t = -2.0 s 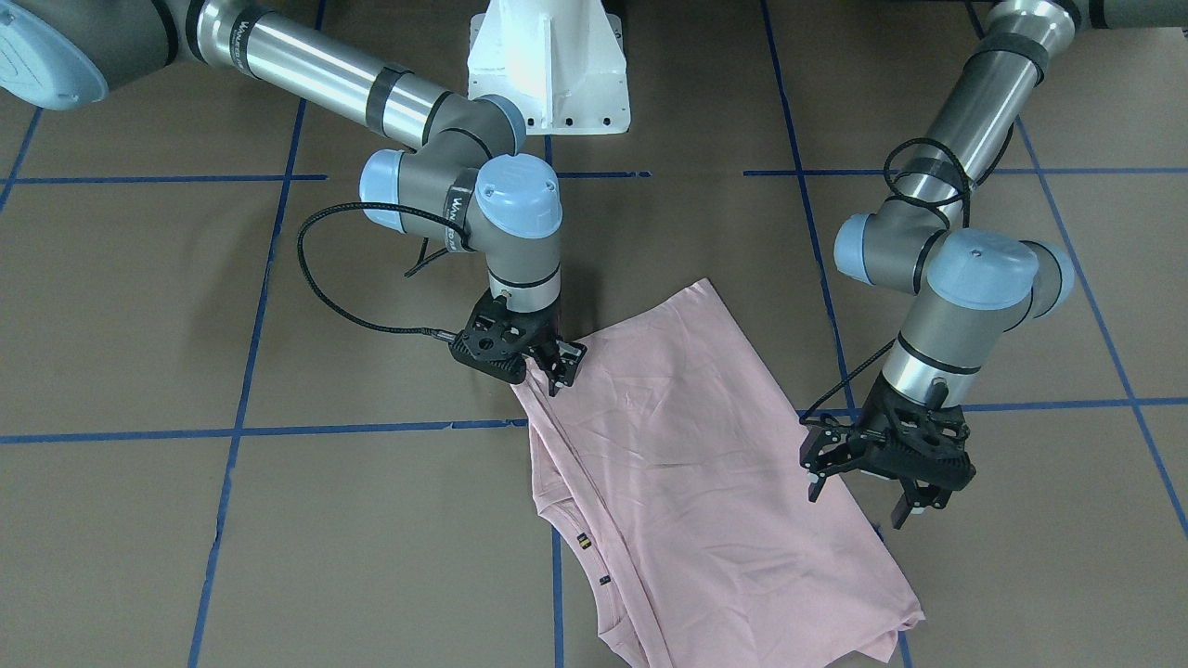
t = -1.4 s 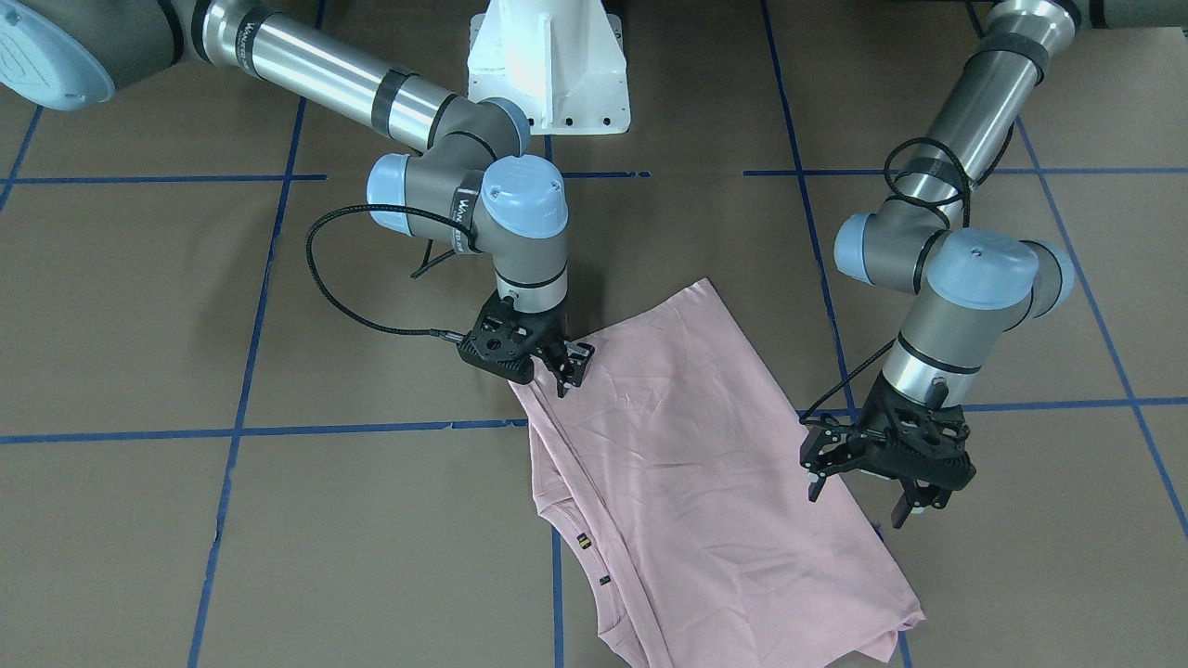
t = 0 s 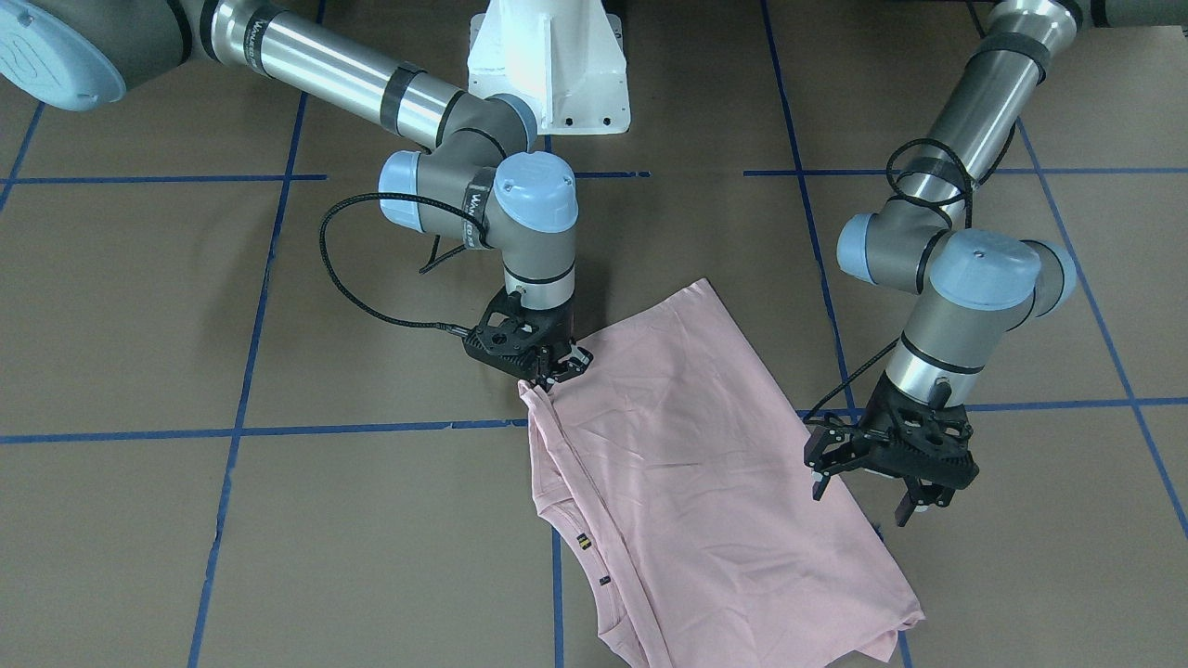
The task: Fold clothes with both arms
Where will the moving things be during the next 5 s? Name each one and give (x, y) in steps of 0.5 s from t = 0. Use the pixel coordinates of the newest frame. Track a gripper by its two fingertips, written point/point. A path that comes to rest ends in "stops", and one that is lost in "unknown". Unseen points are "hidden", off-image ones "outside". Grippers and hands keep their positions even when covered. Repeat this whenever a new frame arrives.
pink shirt: (702, 494) (702, 494) (656, 466) (621, 438) (608, 410) (595, 382) (587, 364) stops
robot's left gripper: (895, 521)/(819, 496) (893, 520)/(817, 496) (892, 519)/(816, 494) (890, 512)/(815, 487) (861, 479)/(788, 455) (797, 329)/(738, 309) (746, 224)/(691, 211) (695, 197)/(656, 192) (682, 196)/(650, 194) stops
robot's right gripper: (550, 388)/(549, 387) (557, 382)/(556, 382) (510, 350)/(509, 350) (498, 251)/(497, 251) (501, 208)/(500, 208) stops

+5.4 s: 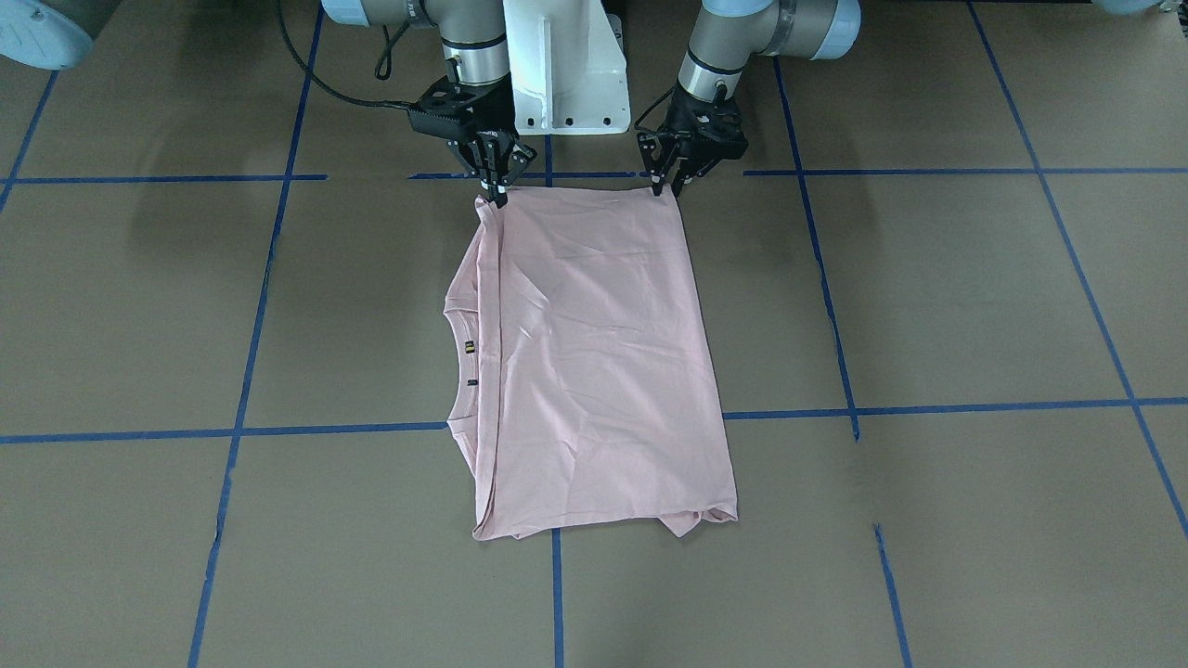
pink shirt: (587, 364) (587, 364) (587, 364) (586, 356) (582, 315) (578, 274) (565, 233) (572, 269) (583, 297) (589, 318) (589, 333)
robot's left gripper: (672, 195)/(655, 194) (673, 195)/(656, 194) (675, 197)/(657, 196) (668, 196)/(663, 196) (659, 181)/(658, 180) (651, 82)/(650, 82) (648, 59)/(647, 59) (662, 135)/(660, 135) (691, 231)/(690, 231) (738, 341)/(733, 340) (795, 383)/(739, 372)
robot's right gripper: (503, 205)/(502, 205) (503, 205)/(502, 205) (502, 205)/(501, 205) (502, 205)/(501, 205) (498, 206)/(497, 206) (475, 145)/(475, 145) (461, 102)/(461, 102) (492, 185)/(491, 185) (513, 271)/(512, 271) (531, 399)/(529, 398) (548, 465)/(498, 449)

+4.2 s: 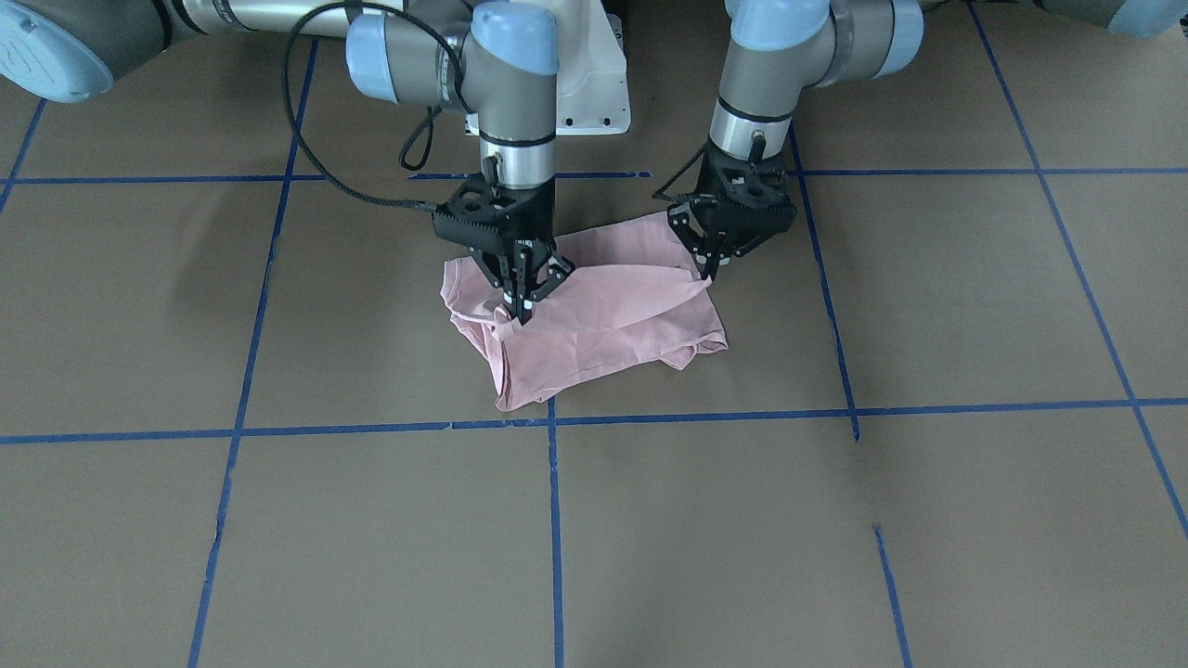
pink shirt: (588, 310) (589, 325) (590, 340) (590, 355) stops
robot's left gripper: (706, 273)/(704, 273) (776, 379)/(749, 376) (799, 374)/(729, 358) (798, 366)/(726, 349) (871, 363)/(796, 340) (1093, 371)/(998, 340) outside outside outside stops
robot's right gripper: (525, 321)/(524, 321) (538, 446)/(516, 438) (555, 465)/(489, 444) (543, 456)/(471, 436) (407, 432)/(326, 423) (145, 399)/(45, 411) outside outside outside outside outside

